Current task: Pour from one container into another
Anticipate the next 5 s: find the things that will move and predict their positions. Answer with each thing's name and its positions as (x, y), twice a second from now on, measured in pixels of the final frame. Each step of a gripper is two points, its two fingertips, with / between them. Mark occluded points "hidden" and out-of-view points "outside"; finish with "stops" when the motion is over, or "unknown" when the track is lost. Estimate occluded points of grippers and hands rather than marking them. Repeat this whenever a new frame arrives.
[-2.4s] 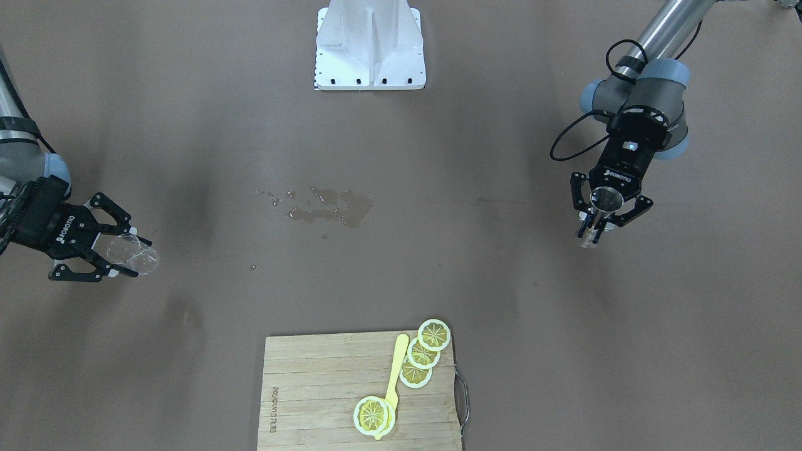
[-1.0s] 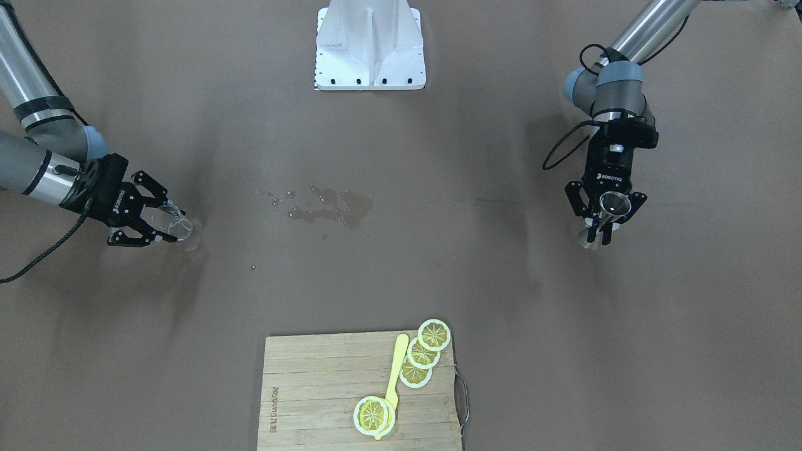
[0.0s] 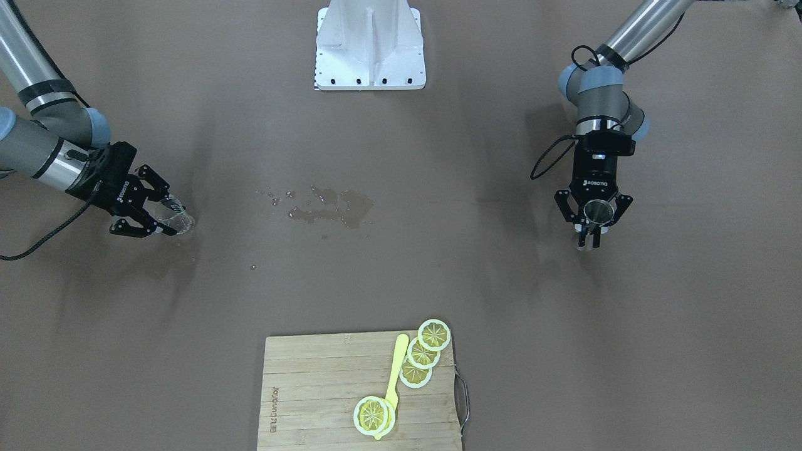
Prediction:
robot's right gripper: (183, 213)/(176, 233) (183, 214)/(176, 234) (181, 205)/(167, 241) (181, 204)/(166, 242) (186, 198)/(170, 237) (175, 201)/(156, 242) (147, 231)/(118, 275) (110, 261)/(69, 303) (50, 272)/outside outside outside

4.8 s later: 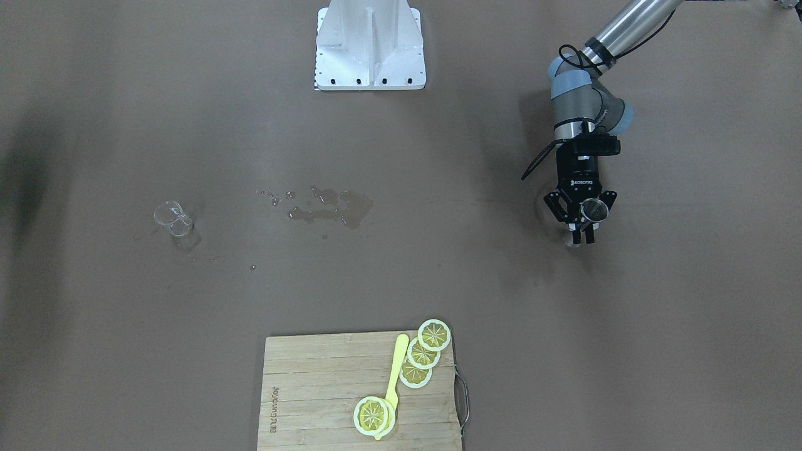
robot's left gripper: (589, 244)/(578, 244) (587, 243)/(577, 243) (584, 244)/(574, 244) (582, 244)/(572, 244) (580, 243)/(570, 243) (580, 243)/(567, 243) (585, 241)/(562, 241) (594, 236)/(554, 236) (599, 229)/(555, 228) (613, 209)/(568, 207) (619, 193)/(572, 189)

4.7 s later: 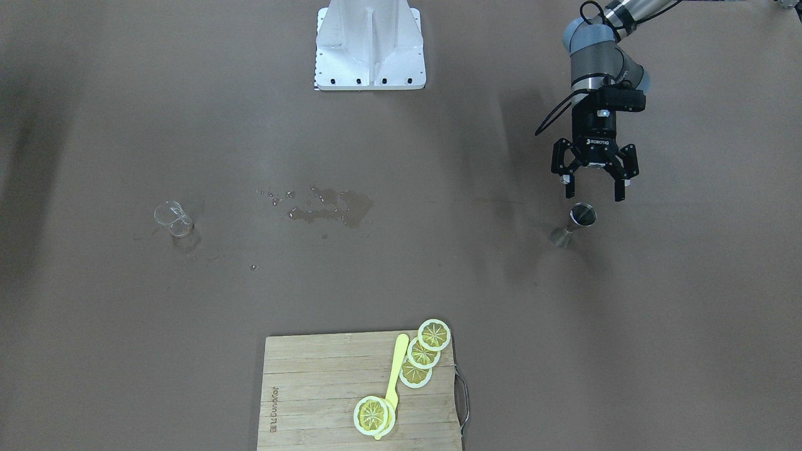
robot's left gripper: (618, 201)/(572, 198) (619, 190)/(571, 183) (627, 208)/(576, 200) (645, 240)/(590, 232) (712, 252)/(658, 251) (777, 235)/(733, 246) outside/(782, 228) outside outside outside outside

